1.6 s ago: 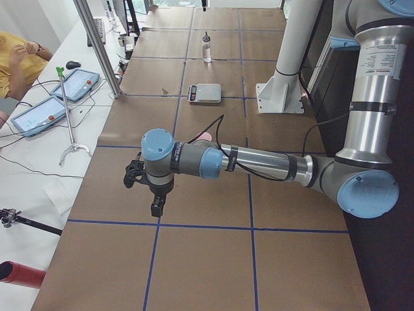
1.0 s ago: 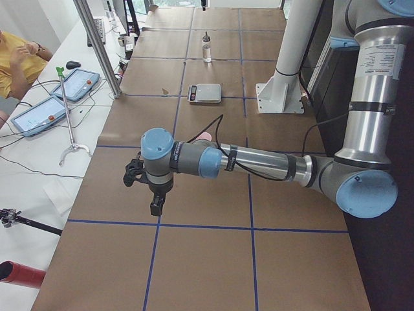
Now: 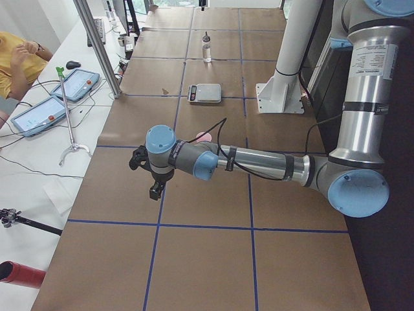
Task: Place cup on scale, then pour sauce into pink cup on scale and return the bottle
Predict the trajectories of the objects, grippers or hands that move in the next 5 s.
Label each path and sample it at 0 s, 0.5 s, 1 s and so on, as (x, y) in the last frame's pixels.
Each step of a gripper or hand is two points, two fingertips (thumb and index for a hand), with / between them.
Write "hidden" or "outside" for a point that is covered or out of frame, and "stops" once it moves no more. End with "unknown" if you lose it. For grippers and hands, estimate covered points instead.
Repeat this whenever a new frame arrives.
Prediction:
pink cup: (204, 142) (204, 142) (204, 142) (204, 142) (204, 142) (204, 142) (201, 132) (201, 100) (203, 84) (208, 83) (208, 84)
human hand on the left: (25, 47)/(28, 50) (25, 46)/(28, 49) (24, 46)/(27, 49) (24, 46)/(27, 49) (22, 45)/(24, 48) (9, 40)/(6, 39) outside outside outside (25, 45)/(28, 47) (24, 44)/(28, 46)
robot's left gripper: (159, 195)/(170, 176) (170, 168)/(178, 150) (184, 154)/(188, 137) (196, 151)/(198, 135) (201, 152)/(202, 137) (204, 151)/(204, 143) (203, 142)/(203, 141) (200, 102)/(200, 102) (208, 84)/(207, 83) (211, 86)/(211, 86) (211, 87)/(211, 86)

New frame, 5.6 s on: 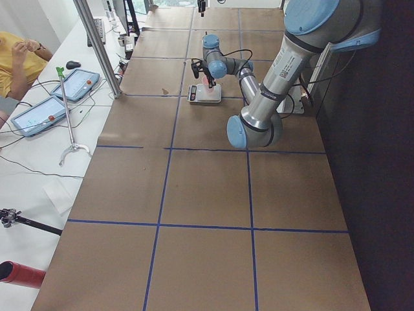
robot's left gripper: (211, 88)/(211, 87) (211, 88)/(210, 86) (207, 79)/(206, 72) (204, 81)/(201, 72) (191, 86)/(190, 78) (174, 95)/(175, 85) (170, 108)/(173, 99) (169, 114)/(172, 105) stops
robot's right gripper: (204, 18)/(201, 14) (204, 18)/(201, 14) (202, 20)/(200, 16) (209, 21)/(207, 18) (218, 34)/(215, 30) (219, 47)/(218, 42) (213, 46)/(213, 40) (213, 48)/(213, 42) (212, 51)/(212, 43) (212, 52)/(211, 45) (211, 55)/(210, 47)

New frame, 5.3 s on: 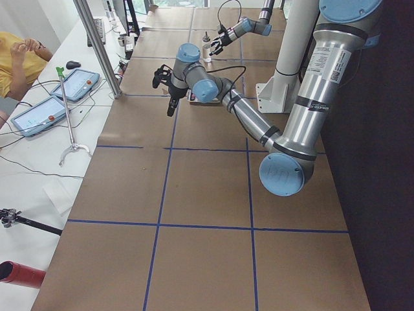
clear glass sauce bottle: (206, 49) (206, 49) (206, 49) (206, 48) (205, 48) (203, 46) (203, 48) (203, 50) (205, 53) (207, 56) (207, 58)
robot's left gripper: (170, 116)/(174, 105) (170, 115)/(174, 105) (170, 115)/(174, 105) (170, 115)/(174, 105) (170, 115)/(174, 105) (170, 115)/(174, 104) (169, 114)/(173, 104) (167, 116)/(171, 105) (163, 123)/(168, 113) stops
robot's right gripper: (211, 56)/(210, 48) (210, 56)/(209, 49) (207, 56)/(207, 48) (206, 55)/(205, 48) (204, 54)/(203, 48) (201, 52)/(200, 46) (199, 55)/(197, 49) (201, 61)/(199, 52) (207, 65)/(204, 56) stops

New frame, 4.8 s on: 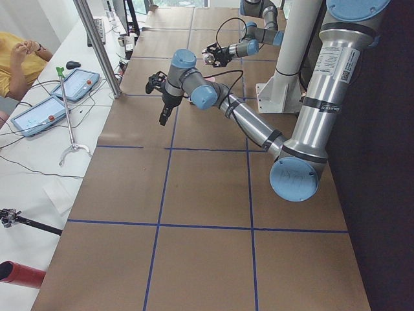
clear glass sauce bottle: (208, 57) (205, 59) (204, 61) (202, 61) (202, 60) (201, 59) (202, 58) (203, 57) (204, 56) (206, 52) (208, 49)
robot's right gripper: (207, 64)/(204, 55) (204, 64)/(200, 56) (202, 64)/(198, 56) (199, 62)/(196, 55) (199, 60)/(196, 54) (199, 59)/(196, 54) (198, 58)/(195, 52) (199, 60)/(197, 51) (202, 67)/(201, 58) (204, 57)/(204, 50) (206, 52)/(208, 47)

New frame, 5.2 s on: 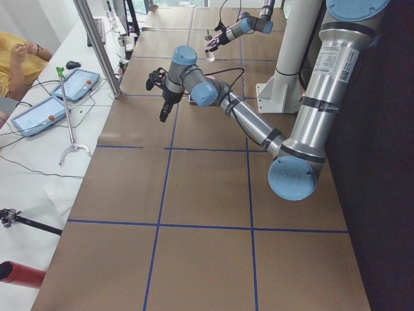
robot's left gripper: (163, 121)/(168, 111) (163, 121)/(168, 111) (163, 121)/(168, 111) (163, 121)/(168, 111) (163, 121)/(168, 111) (162, 121)/(167, 111) (162, 122)/(168, 112) (163, 128)/(169, 119) (160, 147)/(168, 137) (149, 167)/(158, 155) (149, 188)/(157, 173)
robot's right gripper: (207, 53)/(208, 48) (207, 54)/(208, 49) (207, 54)/(209, 49) (207, 54)/(209, 49) (208, 55)/(210, 48) (213, 57)/(214, 50) (221, 53)/(222, 46) (226, 48)/(226, 40) (221, 40)/(219, 31) (210, 27)/(208, 19) (202, 12)/(200, 5)

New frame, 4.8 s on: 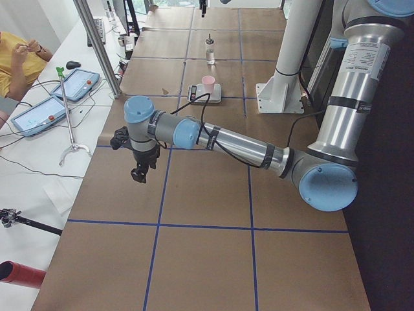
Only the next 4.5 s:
robot's left gripper: (144, 181)/(154, 168) (160, 199)/(168, 178) (167, 205)/(175, 184) (171, 218)/(179, 194) (173, 221)/(180, 198) (168, 231)/(174, 207) (166, 232)/(173, 209) (163, 228)/(172, 206) (167, 229)/(174, 207) (168, 229)/(175, 207)
robot's right gripper: (204, 19)/(202, 11) (202, 7)/(201, 1) (202, 5)/outside (202, 6)/(202, 1) (205, 7)/(205, 2) stops

